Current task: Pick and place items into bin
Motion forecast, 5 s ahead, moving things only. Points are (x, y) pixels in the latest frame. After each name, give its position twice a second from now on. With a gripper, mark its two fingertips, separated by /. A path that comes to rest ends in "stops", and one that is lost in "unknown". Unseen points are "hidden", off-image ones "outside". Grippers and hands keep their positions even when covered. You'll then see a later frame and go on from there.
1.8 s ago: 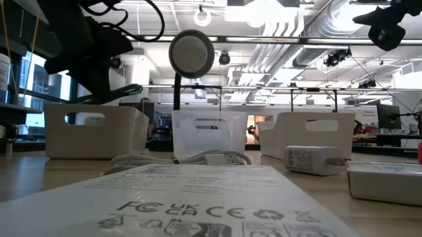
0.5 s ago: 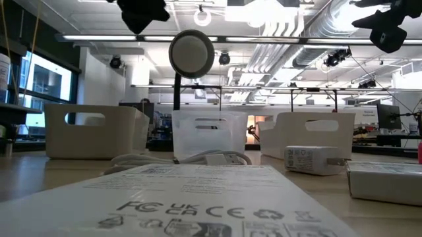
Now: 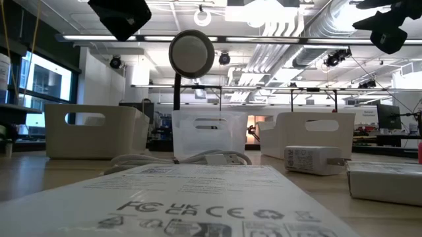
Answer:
white coiled cable: (178, 163) (178, 163) (178, 163) (178, 163) (178, 163) (178, 163) (179, 163) (182, 163) (189, 152) (208, 104) (194, 27)
robot's left gripper: outside (160, 30)/(153, 15) (180, 86)/(177, 77) (178, 106)/(176, 103) (190, 105)/(189, 101) (192, 107)/(191, 99) (191, 141)/(191, 136) (187, 157)/(187, 157) (191, 153)/(191, 153) (213, 90)/(214, 90) (197, 20)/(197, 20)
robot's right gripper: (356, 11)/(352, 27) (358, 11)/(353, 28) (360, 13)/(355, 29) (361, 18)/(356, 33) (363, 19)/(358, 34) stops

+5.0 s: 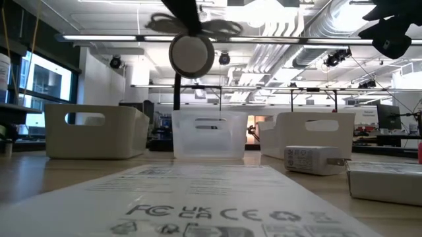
white coiled cable: (194, 27) (162, 37) (134, 61) (105, 86) (109, 109) hidden hidden hidden hidden hidden hidden
robot's left gripper: (197, 20)/(197, 20) (159, 29)/(160, 29) (119, 50)/(119, 50) (108, 81)/(110, 81) (111, 100)/(113, 100) (110, 104)/(119, 105) (135, 78)/(143, 78) (172, 19)/(174, 15) outside outside (144, 27)/(131, 28)
robot's right gripper: (363, 21)/(358, 37) (367, 19)/(361, 35) (365, 22)/(360, 37) (359, 26)/(356, 40) (360, 25)/(356, 39) (363, 27)/(359, 41) (365, 28)/(361, 43) (365, 29)/(361, 44) (366, 29)/(363, 44) (365, 43)/(361, 60) outside/(420, 80)

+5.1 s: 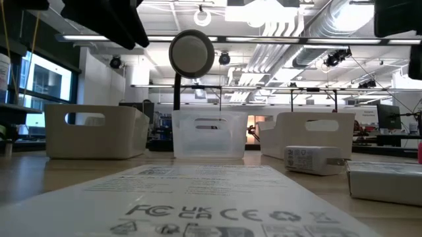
robot's left gripper: (146, 31)/(134, 32) (151, 33)/(138, 35) (154, 30)/(142, 31) (154, 29)/(142, 30) (154, 29)/(142, 30) (154, 29)/(142, 30) (154, 29)/(142, 30) (156, 29)/(145, 31) stops

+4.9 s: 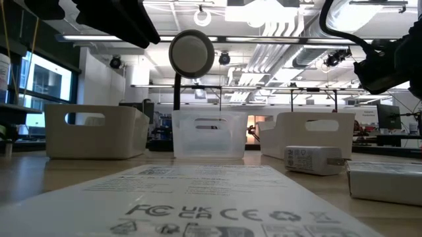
red charger block: hidden hidden (375, 74) (311, 51) (260, 60) (221, 131) (213, 147) stops
translucent plastic bin: (210, 134) (210, 134) (210, 134) (210, 134) (210, 134) (204, 134) (200, 134) stops
robot's left gripper: (158, 28)/(148, 31) (158, 28)/(148, 31) (161, 25)/(152, 28) (163, 22)/(156, 25) (160, 15)/(156, 15) (156, 15)/(153, 14) (156, 15)/(153, 14) (157, 15)/(154, 14) (157, 15)/(155, 14) (157, 15)/(153, 15) (154, 18)/(150, 18)
robot's right gripper: outside outside (361, 67)/(371, 81) (301, 42)/(309, 57) (252, 54)/(259, 68) (222, 84)/(228, 93) (227, 76)/(232, 86) (263, 55)/(267, 67) (306, 47)/(308, 62) (338, 46)/(339, 64) (332, 89)/(338, 106)

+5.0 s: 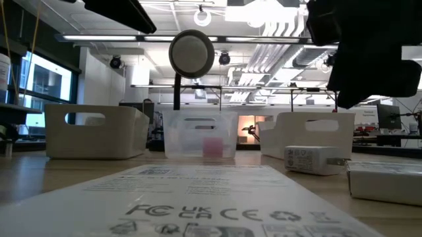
robot's right gripper: (332, 89)/(338, 106) (312, 91)/(325, 112) (341, 89)/(349, 112) (321, 106)/(330, 121) (299, 117)/(320, 136) (295, 141)/(316, 148) (298, 146)/(318, 152) (307, 167)/(326, 171) (305, 165)/(323, 167) stops

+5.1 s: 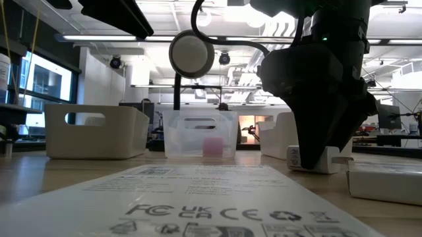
white wall charger: (315, 159) (303, 120) (292, 80) (263, 22) (241, 36) (224, 69) (210, 105) (200, 139) (197, 146) stops
robot's left gripper: (152, 21)/(147, 23) (152, 21)/(147, 23) (152, 21)/(147, 23) (154, 18)/(150, 19) (157, 15)/(153, 16) (158, 13)/(156, 14) (158, 13)/(156, 13) (158, 13)/(157, 13) (158, 13)/(157, 13) (159, 13)/(157, 13) outside
robot's right gripper: (308, 165)/(322, 167) (308, 159)/(322, 162) (287, 92)/(300, 105) (254, 13)/(264, 34) (231, 32)/(241, 44) (208, 67)/(217, 77) (204, 95)/(214, 102) (204, 95)/(215, 103) (206, 83)/(217, 93) (248, 39)/(253, 53) (363, 9)/(352, 34)

